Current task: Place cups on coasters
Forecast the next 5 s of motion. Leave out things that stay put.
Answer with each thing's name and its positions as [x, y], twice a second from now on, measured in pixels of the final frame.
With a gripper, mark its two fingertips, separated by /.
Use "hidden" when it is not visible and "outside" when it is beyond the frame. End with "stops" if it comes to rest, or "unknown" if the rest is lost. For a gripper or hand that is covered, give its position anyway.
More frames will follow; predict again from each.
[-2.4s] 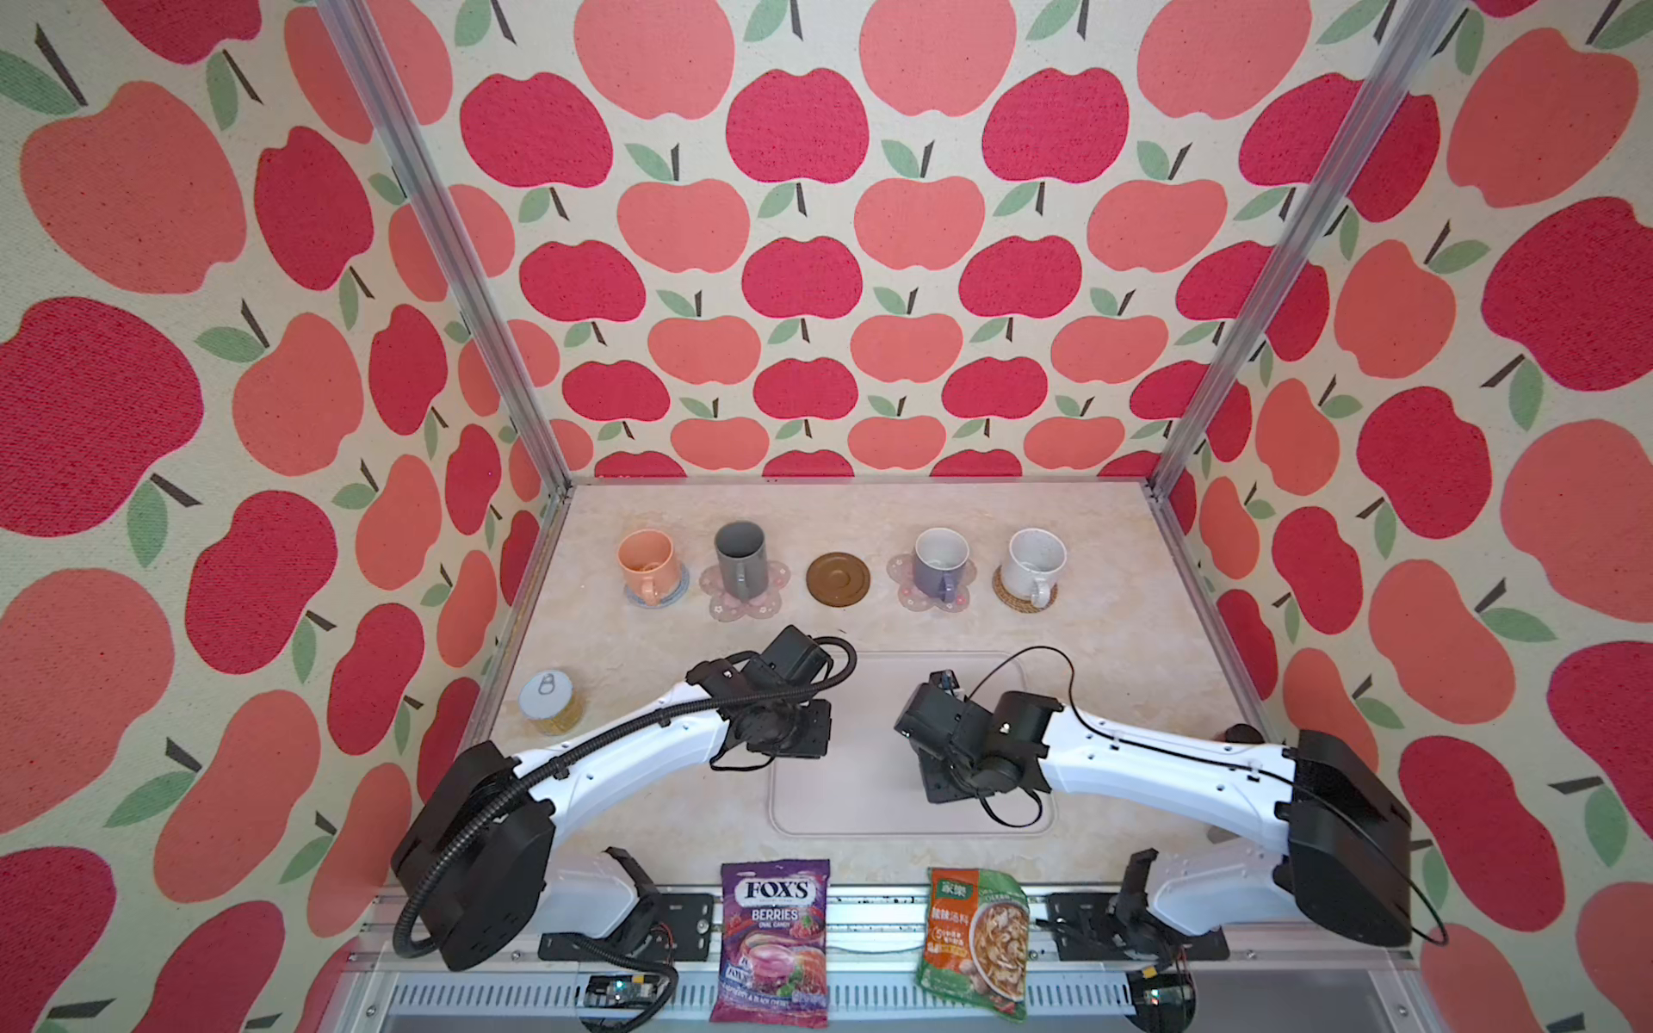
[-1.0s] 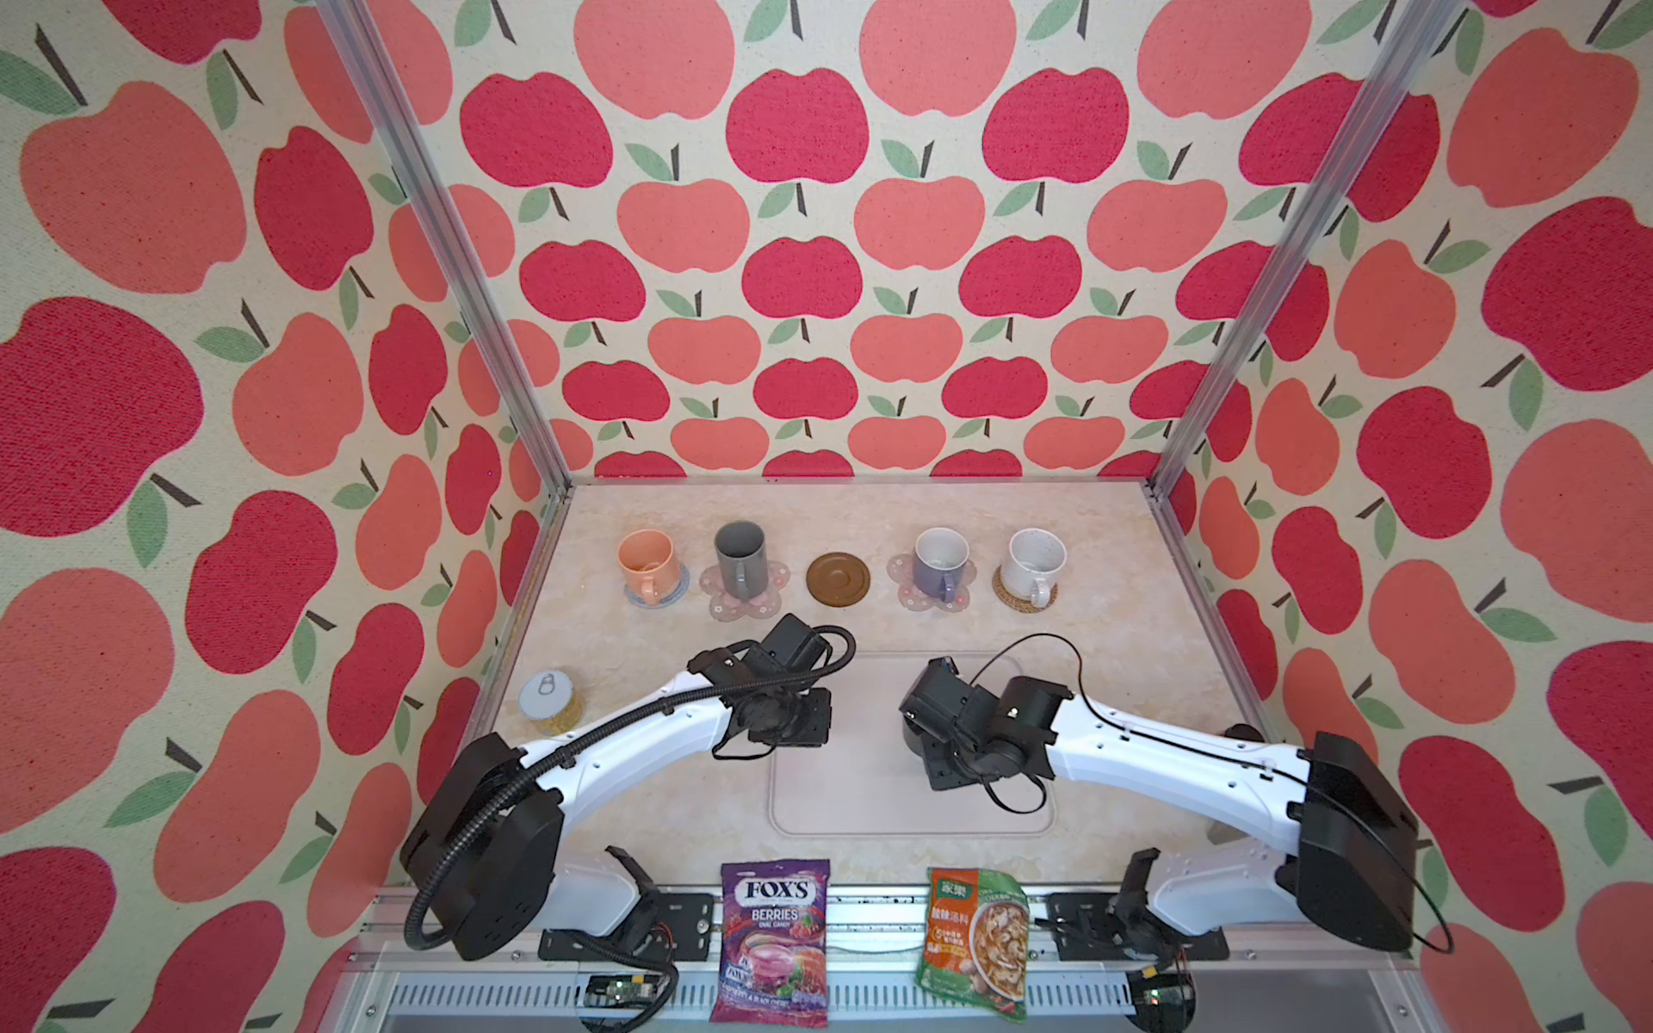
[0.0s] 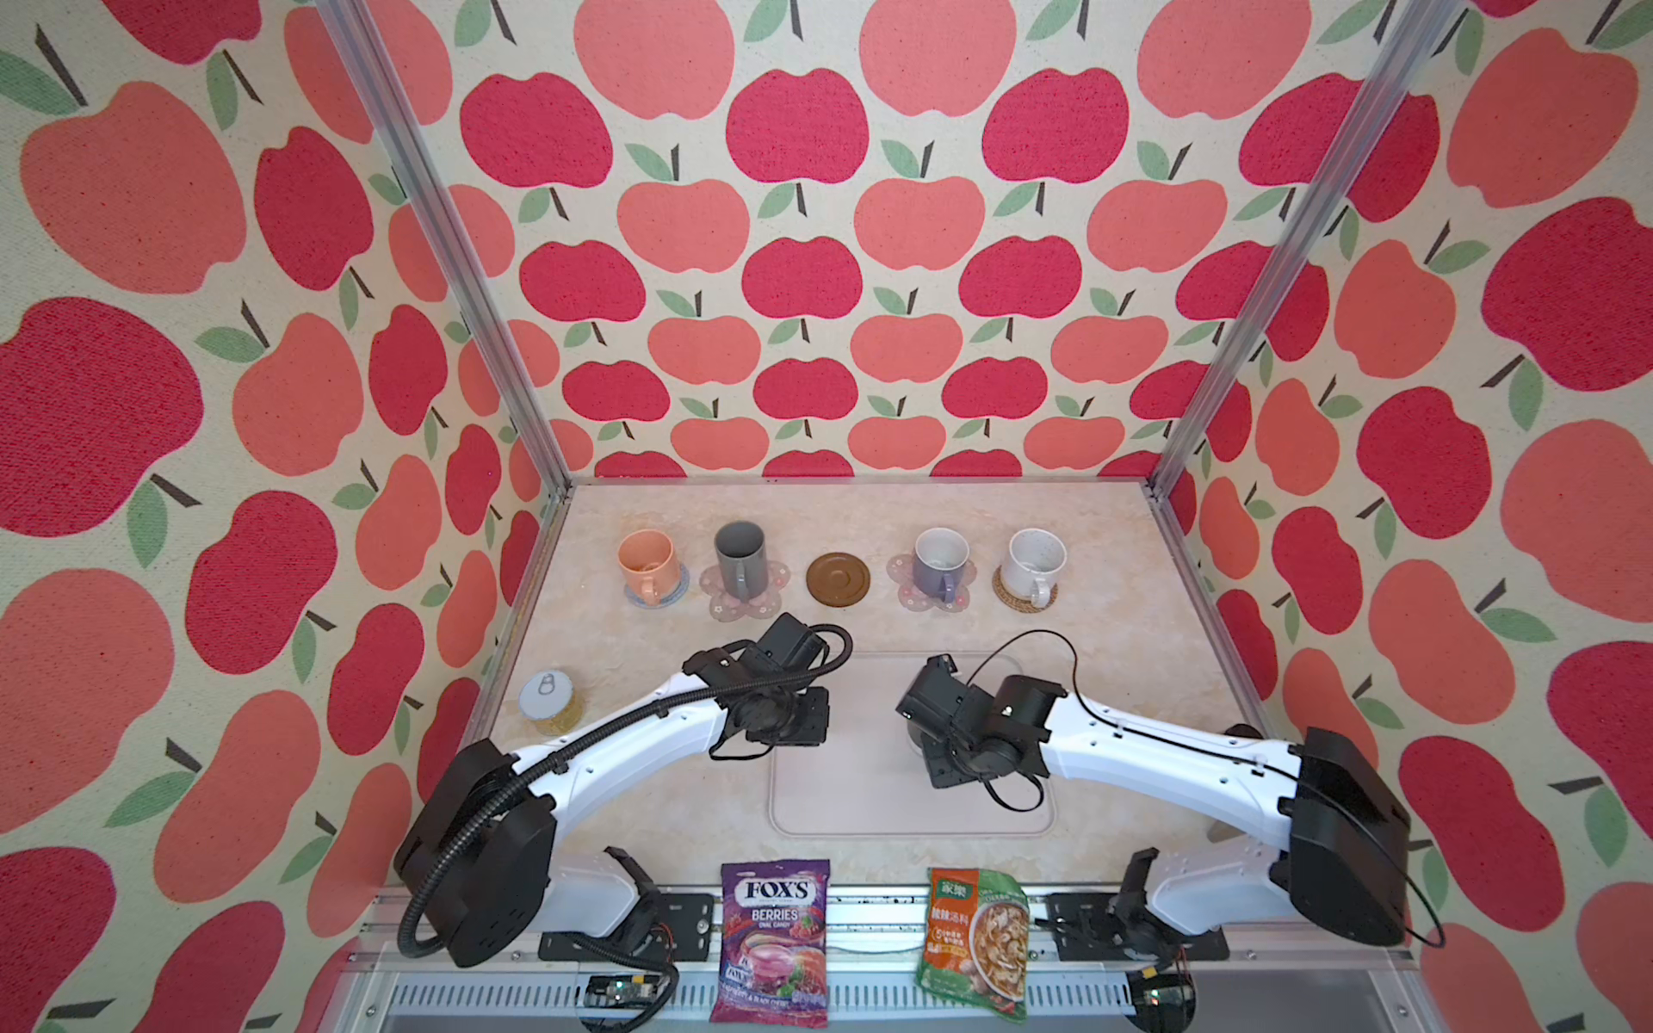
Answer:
black mug: [927, 715] [904, 657] [882, 600] [861, 564] [851, 555] stops
robot's left gripper: [809, 729]/[825, 729] [773, 704]/[789, 702] [745, 677]/[760, 674] [731, 673]/[746, 669] [737, 670]/[751, 666] [740, 669]/[754, 664] [748, 670]/[761, 665] stops
robot's right gripper: [944, 758]/[955, 756] [921, 703]/[931, 701] [888, 637]/[898, 635] [865, 603]/[875, 602] [857, 589]/[866, 588] stops

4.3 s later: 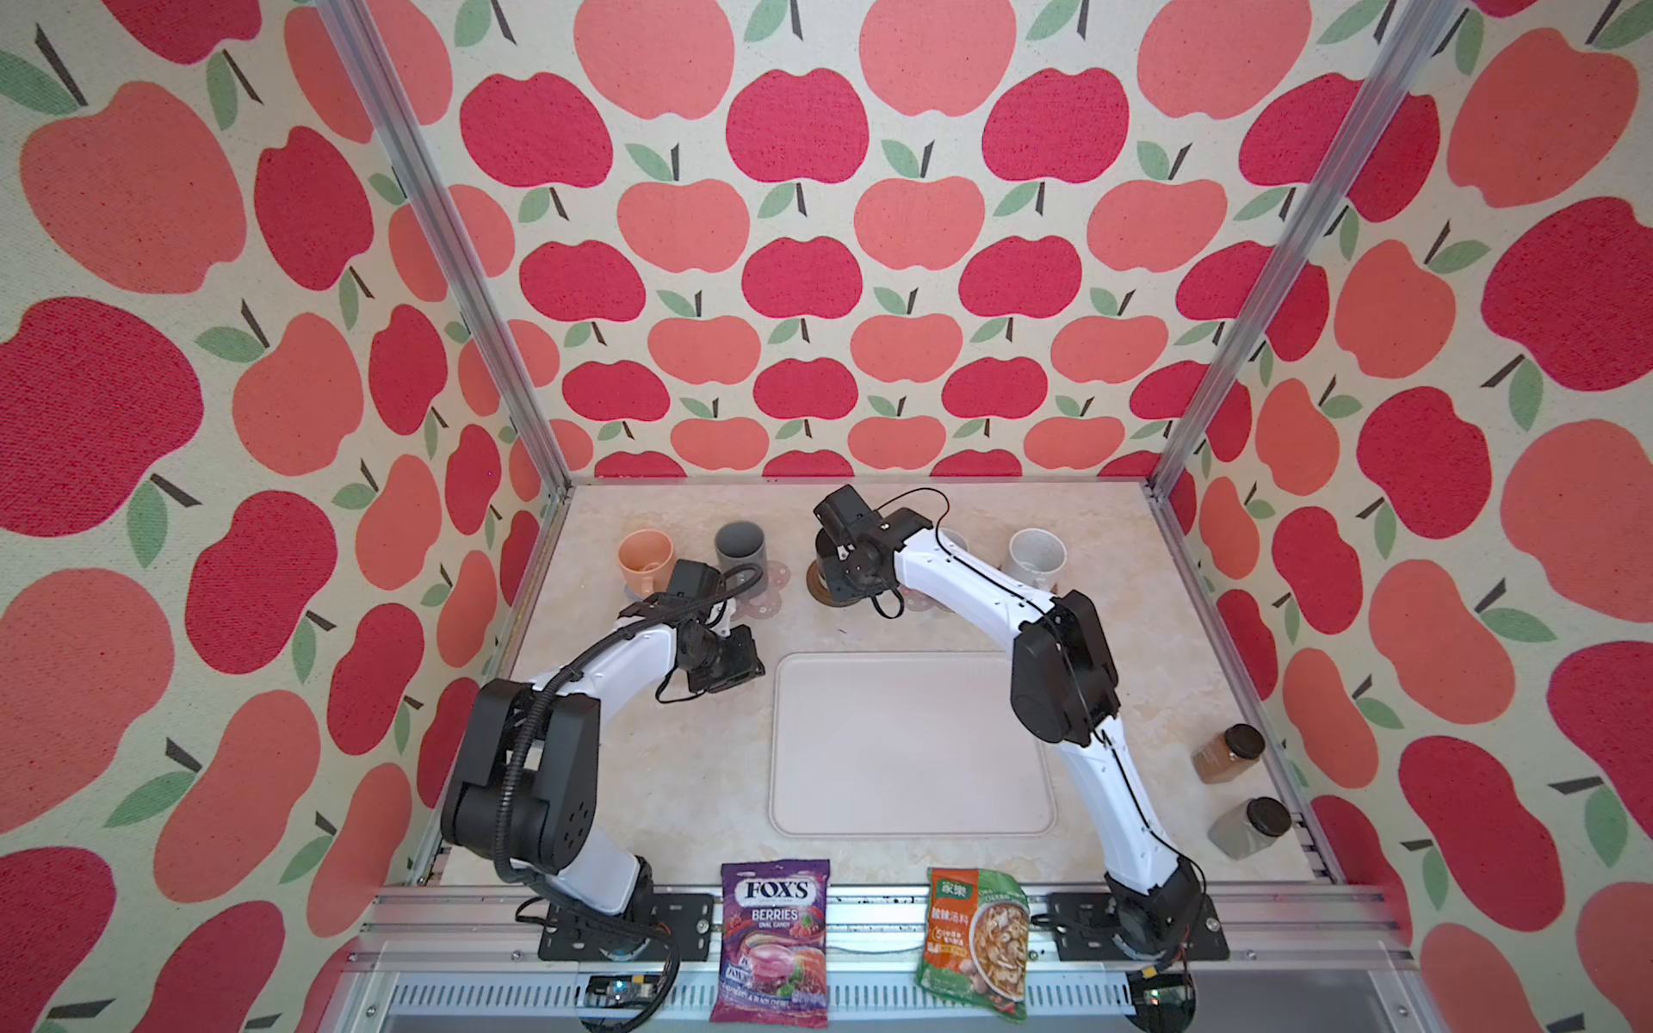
robot's left gripper: [750, 676]/[764, 671] [751, 677]/[764, 672] [751, 678]/[764, 672] [751, 679]/[764, 673] [751, 677]/[765, 671] [752, 678]/[765, 672] [751, 678]/[765, 672] [723, 651]/[742, 645] [695, 625]/[722, 619] [643, 610]/[693, 603] [621, 622]/[688, 609]
robot's right gripper: [845, 586]/[853, 584] [847, 588]/[855, 586] [844, 587]/[852, 585] [836, 578]/[848, 575] [840, 580]/[849, 578] [841, 582]/[851, 580] [839, 589]/[864, 585] [877, 575]/[916, 566] [947, 598]/[993, 586] [1007, 606]/[1060, 599] [1054, 611]/[1123, 611]

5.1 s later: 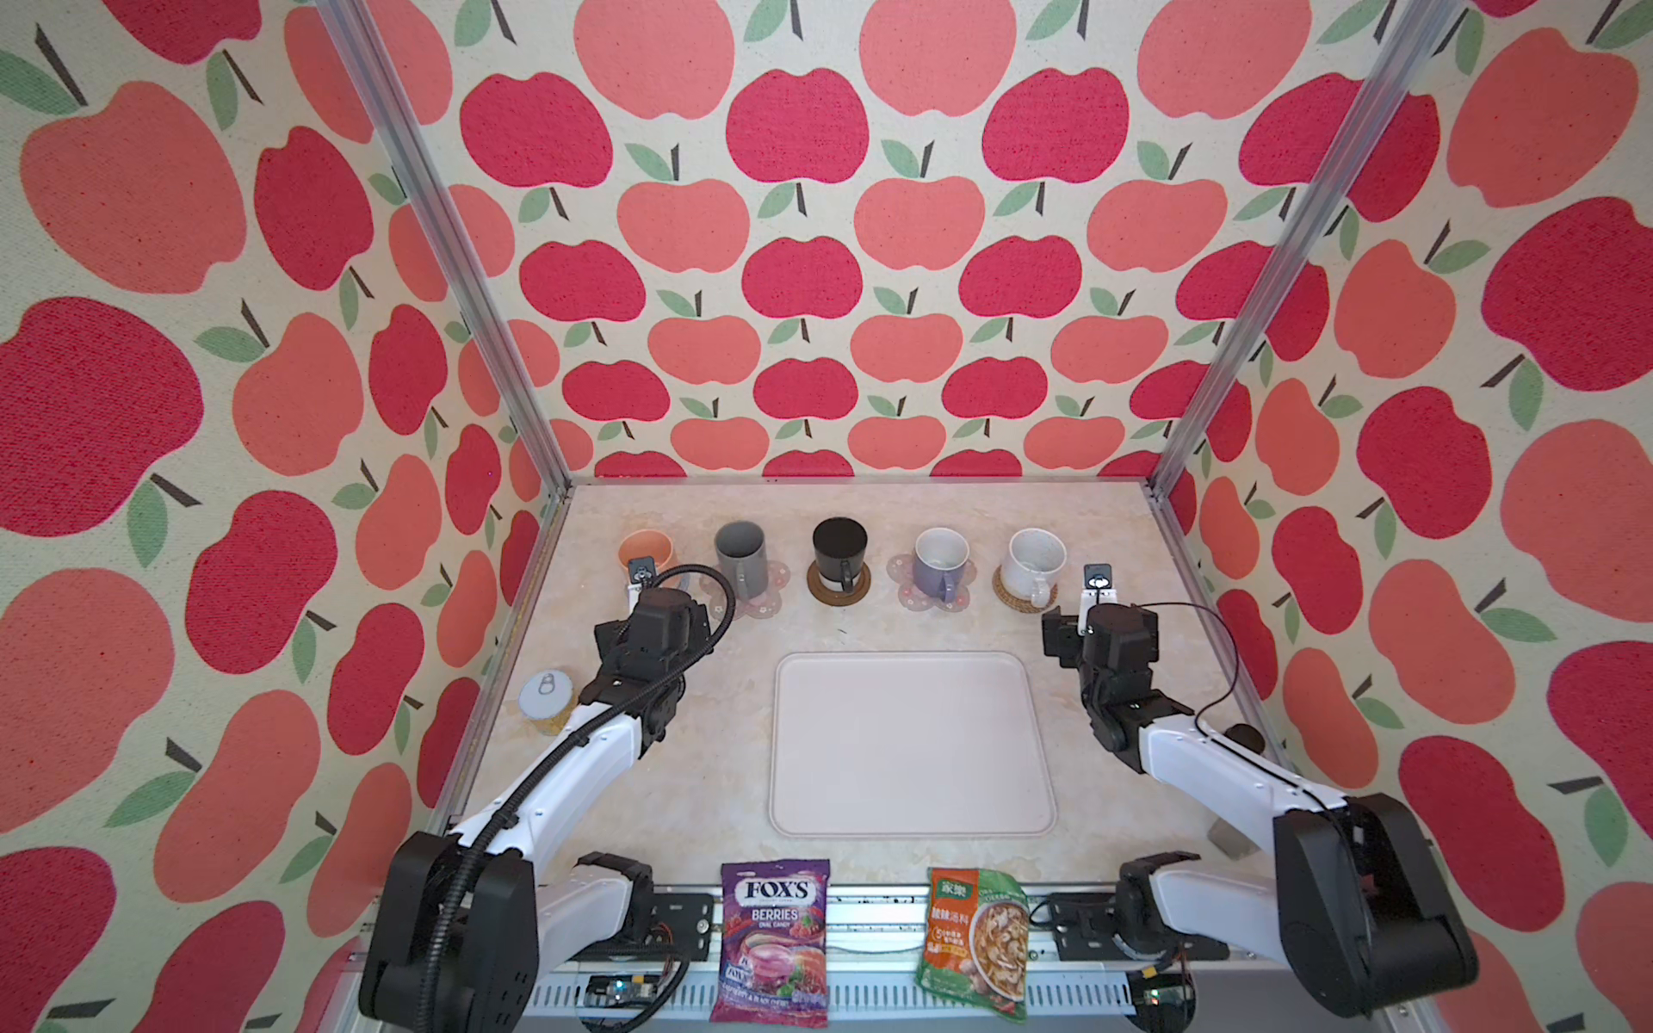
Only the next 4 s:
robot's left gripper: [621, 624]/[687, 611] [619, 618]/[685, 610] [586, 638]/[650, 623] [599, 631]/[663, 621] stops

